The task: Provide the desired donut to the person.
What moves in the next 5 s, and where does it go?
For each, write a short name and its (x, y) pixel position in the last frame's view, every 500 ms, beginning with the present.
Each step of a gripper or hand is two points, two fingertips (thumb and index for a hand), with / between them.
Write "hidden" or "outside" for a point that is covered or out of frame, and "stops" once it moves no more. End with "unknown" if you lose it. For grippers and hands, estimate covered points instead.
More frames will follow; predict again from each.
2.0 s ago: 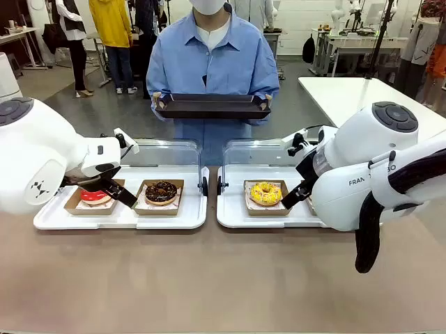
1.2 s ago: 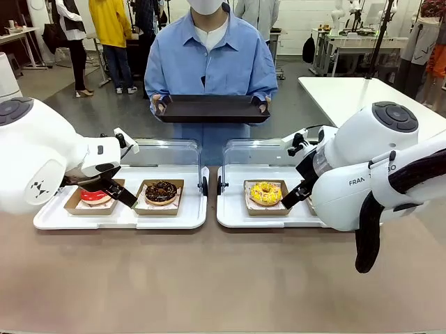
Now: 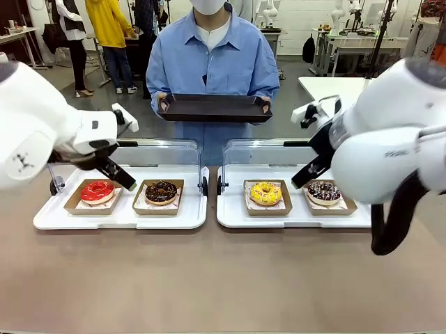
black serving tray: (215, 108) (217, 111) (224, 112) (222, 112) (219, 112) (219, 112) (218, 112) (216, 111) (216, 108) (217, 104) (220, 104)
hand on the left: (166, 95)/(165, 108) (169, 99)/(167, 111) (175, 99)/(174, 113) (172, 99)/(171, 113) (170, 99)/(169, 113) (169, 99)/(168, 114) (167, 99)/(167, 114) (166, 98)/(166, 112) (155, 94)/(155, 111) (130, 87)/(131, 110) (70, 107)/(58, 117)
hand on the right: (262, 97)/(265, 110) (264, 98)/(267, 111) (272, 100)/(274, 114) (271, 100)/(271, 114) (269, 99)/(269, 113) (269, 99)/(268, 113) (268, 98)/(268, 113) (266, 97)/(266, 112) (263, 95)/(266, 109) (263, 93)/(267, 106) (264, 91)/(268, 105)
robot's left gripper: (133, 187)/(110, 170) (120, 146)/(95, 127) (111, 137)/(85, 118) (112, 138)/(86, 119) (88, 108)/(80, 102) (45, 83)/(51, 77) (15, 93)/(30, 89) (9, 105)/(27, 101) (6, 111)/(24, 105) stops
robot's right gripper: (322, 168)/(296, 184) (347, 145)/(320, 161) (353, 131)/(324, 147) (351, 131)/(324, 147) (367, 119)/(370, 127) (399, 115)/(415, 119) (410, 116)/(428, 120) stops

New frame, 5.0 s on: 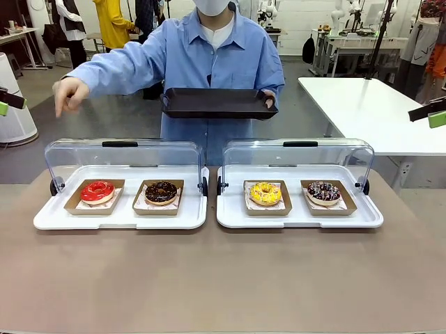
black serving tray: (220, 104) (217, 102) (211, 104) (207, 106) (207, 107) (210, 108) (212, 108) stops
hand on the left: (70, 107)/(58, 117) (88, 113)/(80, 132) (84, 115)/(76, 136) (83, 116)/(75, 138) (85, 116)/(79, 138) (88, 113)/(84, 137) (90, 113)/(86, 136) stops
hand on the right: (264, 91)/(268, 105) (264, 88)/(268, 102) (258, 91)/(262, 105) (255, 93)/(259, 107) (256, 93)/(259, 108) (259, 94)/(263, 109) stops
robot's left gripper: (6, 112)/(24, 105) (6, 112)/(24, 105) (8, 114)/(24, 106) (17, 161)/(28, 135) (27, 198)/(42, 171) (57, 209)/(71, 184) (59, 210)/(73, 186) (59, 210)/(73, 186) (66, 210)/(78, 187) (63, 212)/(77, 190) (64, 216)/(78, 195)

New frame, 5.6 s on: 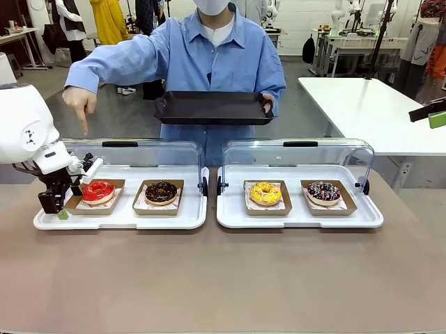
red glazed donut in a cardboard box: (95, 196) (96, 196) (97, 195) (97, 196) (84, 193) (61, 181) (53, 153) (51, 140) (52, 138) (54, 135) (65, 124)
black serving tray: (214, 108) (214, 108) (215, 108) (215, 108) (216, 109) (215, 111) (213, 109) (210, 113) (206, 122) (205, 126) (205, 127)
hand on the left: (90, 112)/(86, 135) (91, 113)/(87, 135) (91, 113)/(87, 136) (90, 112)/(86, 135) (114, 106)/(105, 114) (161, 96)/(160, 113) (162, 98)/(159, 112) (158, 103)/(152, 116) (149, 111)/(142, 125) (148, 114)/(141, 129) (148, 114)/(141, 129)
hand on the right: (263, 95)/(266, 110) (263, 95)/(267, 110) (263, 95)/(267, 110) (263, 95)/(267, 110) (265, 97)/(268, 111) (263, 97)/(267, 113) (263, 94)/(266, 110) (264, 98)/(269, 115) (266, 106)/(272, 124) (265, 109)/(272, 129) (265, 109)/(272, 129)
robot's left gripper: (65, 219)/(79, 198) (67, 217)/(77, 202) (71, 213)/(74, 209) (71, 211)/(72, 211) (57, 204)/(57, 203) (25, 191)/(25, 191) (6, 168)/(6, 168) (10, 149)/(10, 149) (8, 148)/(8, 147) (8, 148)/(8, 148) (24, 132)/(24, 132)

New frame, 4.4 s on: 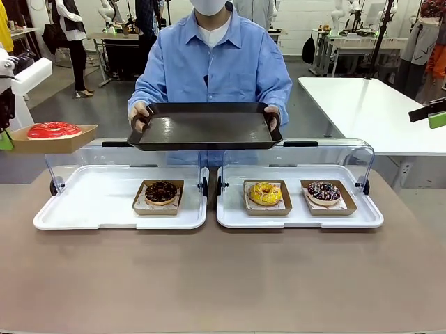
red glazed donut in a cardboard box: (52, 138) (63, 126) (111, 96) (142, 86) (157, 94) (168, 101) (166, 109) (165, 114) (164, 117) stops
hand on the left: (148, 114)/(141, 129) (148, 114)/(141, 129) (146, 112)/(140, 128) (145, 111)/(140, 127) (144, 111)/(140, 127) (143, 111)/(139, 126) (142, 110)/(140, 126) stops
robot's left gripper: (8, 148)/(8, 148) (17, 142)/(17, 142) (72, 94)/(73, 94) (141, 93)/(141, 93) (152, 104)/(152, 104) (147, 106)/(147, 106) (146, 118)/(146, 118) (146, 122)/(148, 117) (143, 124)/(150, 112) (140, 123)/(149, 108) (124, 123)/(139, 107)

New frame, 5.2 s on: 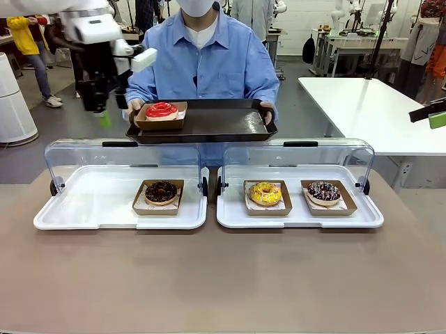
red glazed donut in a cardboard box: (161, 115) (166, 106) (175, 101) (180, 104) (180, 106) (179, 107) (178, 107) (177, 106) (176, 106) (174, 106) (171, 105)
black serving tray: (201, 121) (205, 111) (212, 106) (214, 108) (214, 110) (213, 110) (212, 110) (210, 110) (209, 110) (207, 109) (203, 108)
hand on the left: (140, 108)/(137, 122) (145, 97)/(142, 111) (156, 94)/(153, 107) (162, 97)/(159, 110) (162, 99)/(160, 112) (162, 100)/(160, 112) (162, 100)/(159, 112) (161, 100)/(158, 112) (161, 100)/(157, 112) (159, 100)/(155, 111) (156, 98)/(152, 110)
hand on the right: (260, 104)/(267, 122) (260, 95)/(267, 111) (260, 94)/(267, 106) (260, 97)/(266, 108) (259, 99)/(266, 110) (258, 100)/(265, 111) (257, 100)/(265, 111) (257, 98)/(264, 110) (280, 90)/(285, 92) (305, 90)/(310, 92) (321, 97)/(329, 110)
robot's left gripper: (103, 127)/(121, 111) (60, 142)/(82, 122) (58, 144)/(80, 123) (57, 143)/(79, 123) (17, 129)/(41, 109) (11, 134)/(30, 117) (7, 131)/(31, 115) stops

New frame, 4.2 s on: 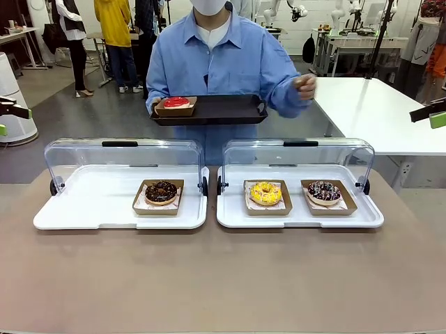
red glazed donut in a cardboard box: (176, 106) (172, 105) (169, 104) (166, 104) (164, 104) (167, 105) (171, 104) stops
black serving tray: (209, 110) (205, 109) (202, 108) (198, 108) (197, 108) (200, 108) (204, 109) stops
hand on the left: (160, 100)/(157, 112) (158, 99)/(154, 111) (155, 98)/(150, 109) (151, 98)/(147, 109) (149, 98)/(145, 109) (152, 99)/(147, 110) (156, 98)/(152, 110) stops
hand on the right: (295, 85)/(299, 81) (311, 93)/(318, 99) (327, 101)/(336, 117) (331, 105)/(341, 126) (328, 103)/(336, 125) (327, 101)/(333, 123) (328, 102)/(332, 124) (328, 104)/(332, 125) stops
robot's right gripper: (411, 118)/(430, 122) (411, 118)/(430, 122) (411, 118)/(430, 122) (411, 118)/(430, 122) (407, 146)/(424, 158) (392, 178)/(410, 197) (373, 193)/(388, 216) (364, 197)/(378, 219) (364, 196)/(379, 218) (357, 193)/(368, 215) (348, 195)/(354, 216)

